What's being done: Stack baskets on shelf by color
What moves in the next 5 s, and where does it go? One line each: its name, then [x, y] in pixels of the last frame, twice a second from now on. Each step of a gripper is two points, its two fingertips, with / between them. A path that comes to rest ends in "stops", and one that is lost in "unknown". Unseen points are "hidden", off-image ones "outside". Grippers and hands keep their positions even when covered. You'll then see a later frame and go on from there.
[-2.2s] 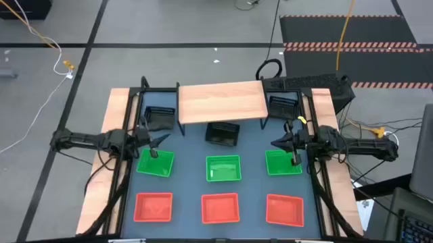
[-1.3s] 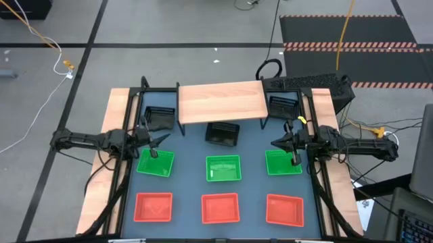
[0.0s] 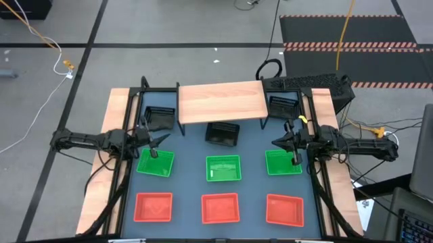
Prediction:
robot's left gripper: [168, 128]/[170, 134] [164, 121]/[166, 127] [164, 118]/[167, 123] [171, 118]/[171, 118] [176, 122]/[177, 123] [177, 122]/[178, 124] [177, 121]/[178, 123] [178, 123]/[178, 124] [177, 123]/[178, 125] [176, 120]/[177, 122] [176, 120]/[177, 121]
robot's right gripper: [272, 142]/[272, 142] [272, 137]/[272, 137] [270, 135]/[270, 135] [271, 106]/[274, 104] [276, 111]/[279, 109] [293, 101]/[296, 101] [289, 120]/[291, 119] [276, 139]/[276, 139] [269, 165]/[271, 163] [263, 165]/[269, 162] [267, 165]/[267, 165]

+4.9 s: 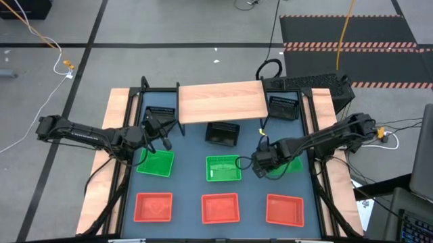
green plastic basket: [283, 161] [293, 151] [284, 107] [268, 96] [250, 93] [252, 97] [250, 95] stops
robot's right gripper: [266, 166]/[267, 165] [286, 153]/[287, 153] [282, 117]/[282, 117] [252, 96]/[252, 96] [254, 105]/[254, 104] [253, 109]/[253, 108] [250, 107]/[251, 100] [265, 86]/[272, 78] [290, 94]/[298, 91] [290, 106]/[297, 104] [285, 107]/[289, 105]

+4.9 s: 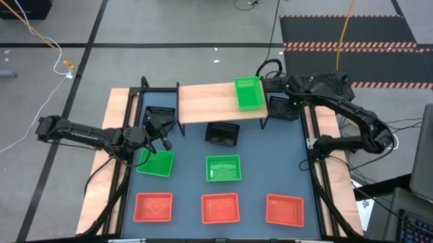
black plastic basket: [283, 108] [283, 108] [283, 108] [283, 108] [283, 108] [283, 108] [283, 108] [283, 109] [283, 104] [282, 94] [280, 80]
robot's right gripper: [286, 107]/[291, 105] [287, 87]/[290, 87] [281, 96]/[284, 96] [284, 94]/[286, 92] [288, 104]/[290, 101] [286, 96]/[288, 94] [283, 100]/[285, 97] [284, 101]/[285, 101] [289, 96]/[289, 96] [287, 88]/[287, 88] [289, 78]/[289, 78]

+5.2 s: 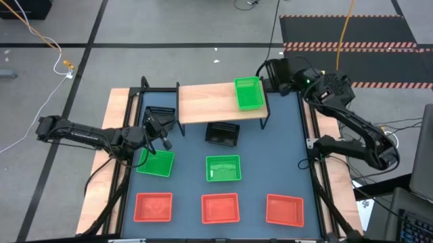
black plastic basket: [279, 74] [282, 65] [268, 66] [238, 71] [208, 79] [189, 97] [188, 96] [189, 106] [186, 113] [183, 98] [188, 103]
robot's right gripper: [291, 73]/[291, 73] [295, 65]/[295, 65] [281, 68]/[282, 68] [254, 70]/[255, 70] [222, 79]/[222, 79] [206, 93]/[206, 93] [202, 95]/[202, 95] [202, 107]/[202, 107] [198, 114]/[198, 114] [200, 88]/[200, 88] [200, 98]/[200, 98]

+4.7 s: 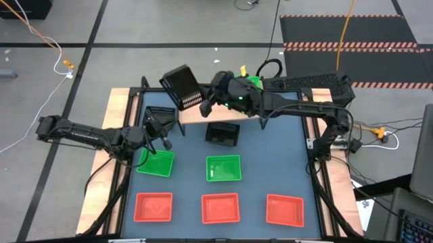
black plastic basket: [183, 88] [191, 113] [204, 104] [216, 97] [216, 100] [216, 100] [216, 100] [219, 99] [222, 98] stops
robot's left gripper: [175, 120]/[176, 121] [175, 120]/[176, 122] [175, 121]/[176, 122] [175, 121]/[176, 123] [175, 121]/[176, 123] [175, 121]/[176, 123] [175, 121]/[176, 123] [174, 120]/[175, 121] [177, 122]/[178, 124] [178, 123]/[179, 124] [186, 131]/[186, 133]
robot's right gripper: [199, 84]/[199, 84] [203, 109]/[204, 109] [216, 98]/[216, 98] [229, 94]/[229, 94] [229, 96]/[233, 94] [216, 116]/[217, 110] [215, 115]/[215, 110] [217, 111]/[217, 111] [222, 110]/[222, 109] [223, 112]/[223, 109] [225, 112]/[225, 107]

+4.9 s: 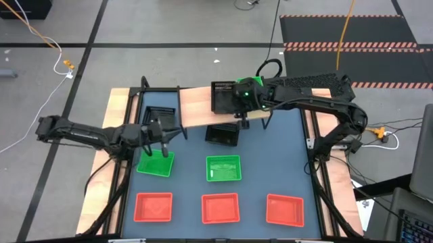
robot's left gripper: [183, 129]/[183, 131] [186, 124]/[186, 126] [184, 118]/[185, 119] [185, 121]/[186, 123] [182, 115]/[183, 117] [182, 121]/[183, 122] [183, 123]/[183, 125] [183, 123]/[183, 125] [184, 126]/[185, 128] [186, 123]/[187, 125] [184, 119]/[185, 121]
robot's right gripper: [226, 112]/[226, 107] [227, 125]/[227, 119] [243, 168]/[242, 163] [246, 188]/[244, 184] [217, 163]/[215, 158] [226, 153]/[224, 149] [244, 169]/[242, 165] [240, 193]/[236, 190] [249, 198]/[246, 196] [271, 203]/[269, 201] [307, 217]/[305, 214]

